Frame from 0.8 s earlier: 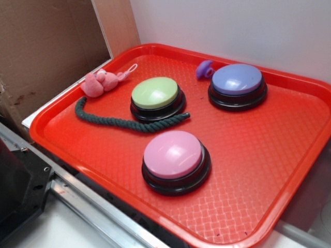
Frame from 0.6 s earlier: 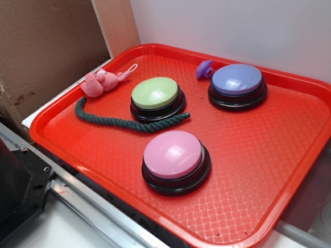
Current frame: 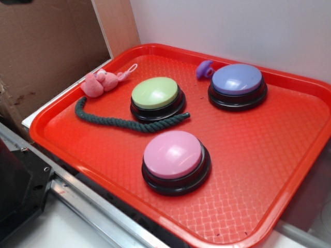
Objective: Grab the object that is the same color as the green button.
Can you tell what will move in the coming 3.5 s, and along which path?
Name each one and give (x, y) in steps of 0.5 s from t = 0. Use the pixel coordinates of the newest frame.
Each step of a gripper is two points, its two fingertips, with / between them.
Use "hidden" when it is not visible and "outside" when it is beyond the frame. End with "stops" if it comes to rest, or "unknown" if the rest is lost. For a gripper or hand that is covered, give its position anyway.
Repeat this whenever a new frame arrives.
dark green rope: (126, 123) (126, 123) (126, 123) (126, 123) (126, 125) (127, 128) (121, 112) (106, 96)
robot's right gripper: outside (23, 55)/(67, 45) (47, 96)/(87, 78) (67, 119)/(101, 103) (83, 121)/(105, 109) (91, 118)/(101, 112) (94, 89)/(104, 87) (108, 44)/(119, 44)

